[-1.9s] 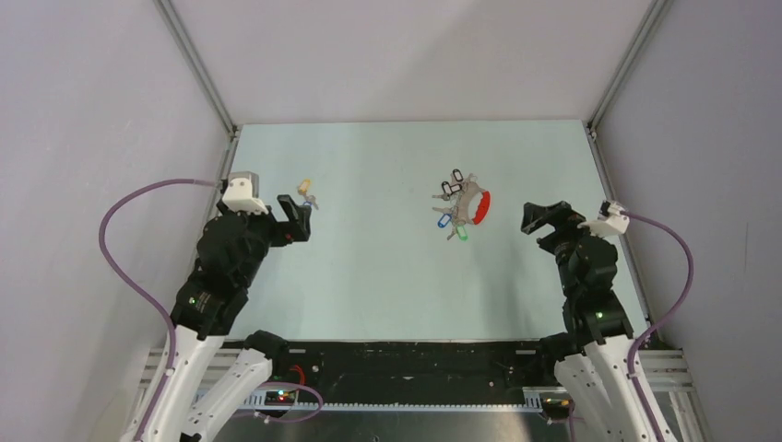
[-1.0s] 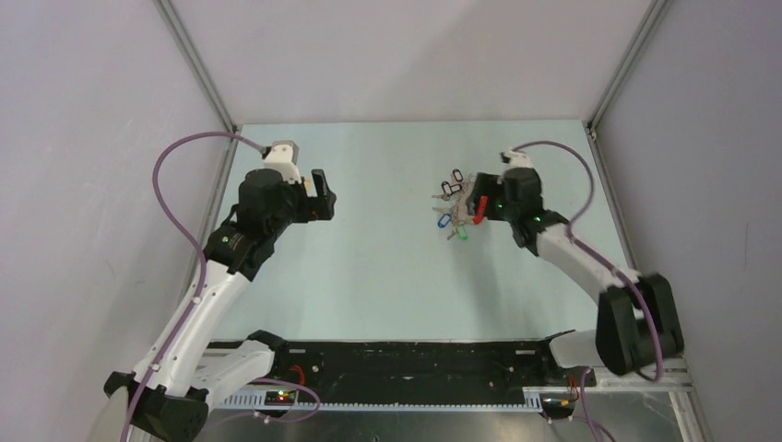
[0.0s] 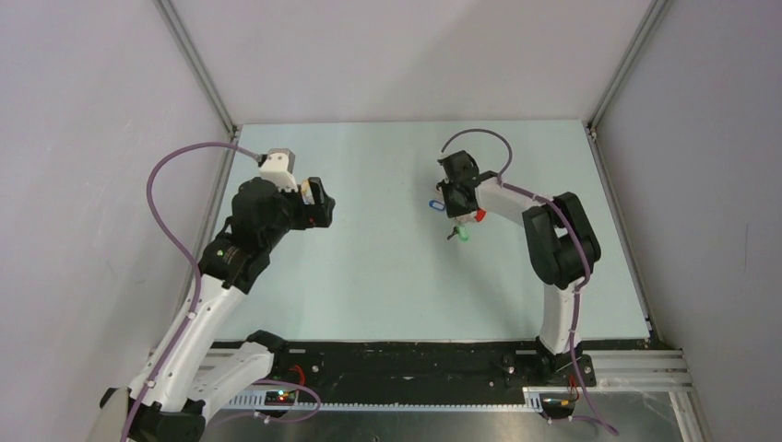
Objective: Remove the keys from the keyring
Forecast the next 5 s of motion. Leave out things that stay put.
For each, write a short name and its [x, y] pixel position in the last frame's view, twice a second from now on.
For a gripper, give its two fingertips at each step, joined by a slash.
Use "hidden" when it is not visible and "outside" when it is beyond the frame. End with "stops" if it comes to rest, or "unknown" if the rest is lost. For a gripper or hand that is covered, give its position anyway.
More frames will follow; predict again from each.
metal keyring with red handle: [464, 204] [452, 210] [447, 198] [418, 194] [416, 200] [418, 185] [405, 196] [404, 202] [413, 225] [418, 240] [418, 241]
key with green tag: [458, 232] [446, 213] [448, 193] [432, 176] [422, 184] [418, 182] [406, 194] [406, 196] [414, 222] [418, 237] [417, 239]
robot's left gripper: [296, 200]/[333, 200] [303, 198]/[339, 202] [346, 166]/[380, 175] [368, 173]/[397, 195] [374, 166]/[402, 192] [394, 162]/[420, 191] [408, 176]/[421, 191] [406, 193]/[406, 193] [414, 226]/[414, 226] [417, 239]/[417, 239] [416, 241]/[416, 241]
robot's right gripper: [453, 213]/[453, 213] [451, 193]/[451, 193] [448, 177]/[448, 177] [427, 150]/[427, 150] [414, 165]/[414, 165] [418, 161]/[418, 161] [409, 170]/[409, 170] [409, 189]/[429, 171] [441, 229]/[452, 209] [434, 235]/[437, 224] [425, 235]/[425, 235]

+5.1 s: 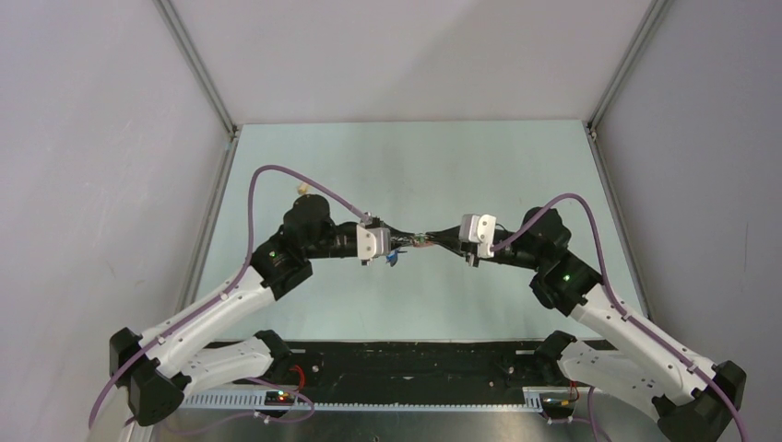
metal keyring with red handle: [418, 241] [425, 199] [427, 158] [415, 153] [400, 158] [396, 164] [407, 178] [397, 244] [389, 238] [381, 228] [384, 241]
key with green tag: [417, 239] [426, 207] [426, 185] [409, 180] [393, 188] [387, 194] [388, 195] [390, 214] [383, 213] stops
robot's left gripper: [416, 239]/[416, 242] [401, 204]/[409, 241] [393, 182]/[410, 207] [394, 192]/[405, 209] [393, 189]/[407, 208] [394, 193]/[398, 199] [400, 190]/[400, 190] [395, 213]/[395, 213] [378, 207]/[378, 207] [381, 202]/[381, 202] [386, 206]/[386, 206]
robot's right gripper: [425, 235]/[425, 235] [438, 199]/[438, 199] [439, 158]/[439, 158] [417, 159]/[417, 159] [402, 168]/[402, 168] [397, 173]/[397, 173] [419, 177]/[428, 163] [448, 190]/[462, 169] [431, 207]/[435, 194] [400, 218]/[401, 210] [389, 214]/[390, 206]

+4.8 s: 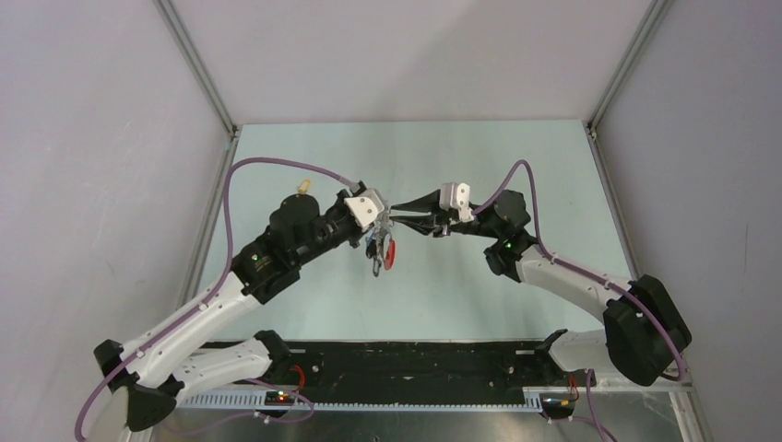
metal keyring with red handle: [384, 243] [384, 237] [397, 234] [398, 234] [402, 234] [400, 235] [393, 234] [388, 235] [385, 242] [396, 256] [384, 250]
key with green tag: [381, 209] [381, 208] [382, 205] [382, 204] [383, 204] [382, 205] [380, 204] [380, 208] [384, 217] [392, 238] [382, 232]
robot's left gripper: [385, 206]/[385, 206] [387, 205]/[387, 205] [384, 203]/[384, 203] [385, 204]/[385, 204] [392, 207]/[392, 207] [386, 204]/[386, 204] [384, 204]/[384, 204] [380, 203]/[380, 203] [386, 210]/[386, 210] [397, 238]/[397, 238] [387, 232]/[387, 232]
robot's right gripper: [390, 215]/[391, 207] [389, 210]/[389, 210] [395, 208]/[395, 208] [398, 210]/[398, 210] [401, 210]/[401, 210] [403, 207]/[403, 207] [391, 202]/[391, 202] [383, 206]/[383, 206] [391, 225]/[392, 213] [410, 222]/[411, 207] [408, 227]/[407, 211]

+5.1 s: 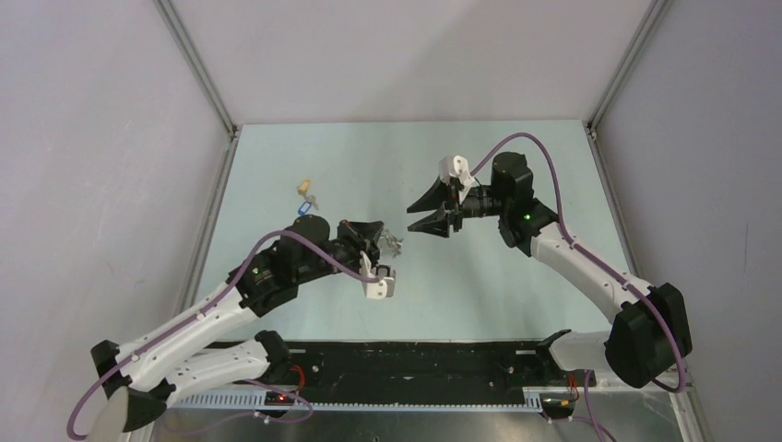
metal keyring with red handle: [381, 248] [384, 246] [391, 251] [389, 253] [393, 249] [391, 237] [388, 228] [381, 235] [385, 244] [379, 243] [385, 241]
key with green tag: [380, 230] [382, 225] [384, 220] [386, 220] [385, 218] [382, 213] [380, 204] [379, 207] [382, 214] stops
robot's left gripper: [383, 226]/[383, 226] [380, 211]/[380, 211] [386, 212]/[386, 212] [389, 212]/[389, 212] [388, 211]/[388, 211] [383, 207]/[383, 207] [380, 197]/[380, 197] [379, 198]/[379, 198] [385, 208]/[385, 208] stops
robot's right gripper: [407, 227]/[406, 211] [396, 226]/[395, 213] [390, 231]/[389, 216] [390, 235]/[388, 222] [391, 229]/[390, 224] [397, 217]/[397, 217] [396, 200]/[396, 200] [392, 203]/[394, 193] [383, 221]/[384, 209] [384, 225]/[384, 212] [391, 219]/[391, 218]

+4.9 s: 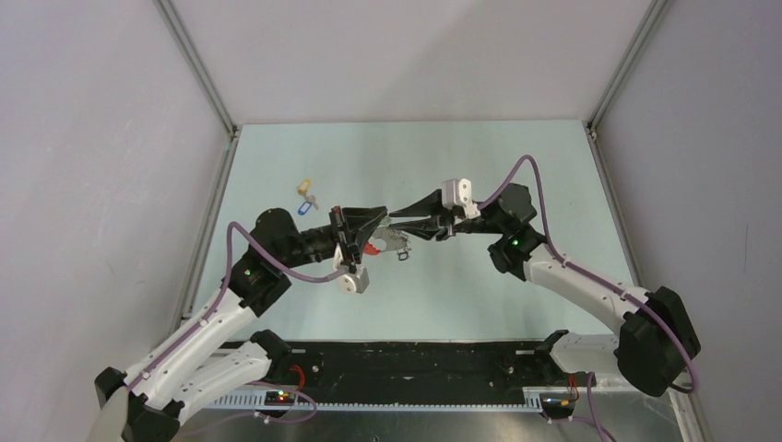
metal keyring with red handle: [385, 241] [385, 241] [383, 245] [380, 250] [384, 245] [390, 233] [399, 223] [408, 242] [409, 255] stops
robot's left gripper: [387, 211]/[387, 211] [388, 213]/[388, 213] [386, 215]/[386, 215] [387, 218]/[387, 218] [383, 213]/[383, 213] [381, 207]/[381, 207] [389, 208]/[389, 208] [391, 217]/[391, 217] [377, 206]/[377, 206] [337, 149]/[337, 149] [316, 182]/[316, 182]
robot's right gripper: [389, 224]/[389, 215] [391, 224]/[391, 213] [386, 225]/[386, 213] [383, 224]/[382, 221] [391, 216]/[391, 216] [393, 205]/[393, 205] [394, 199]/[394, 199] [387, 193]/[387, 193] [407, 174]/[407, 174] [430, 164]/[430, 164] [437, 163]/[437, 163]

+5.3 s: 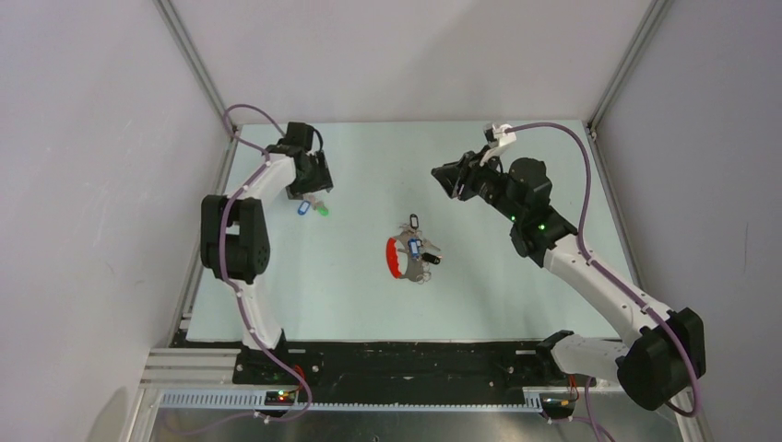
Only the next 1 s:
robot's left gripper: [304, 197]/[327, 190] [319, 157]/[355, 157] [259, 160]/[301, 154]
robot's right gripper: [433, 170]/[443, 166] [436, 165]/[466, 155] [514, 139]/[554, 146]

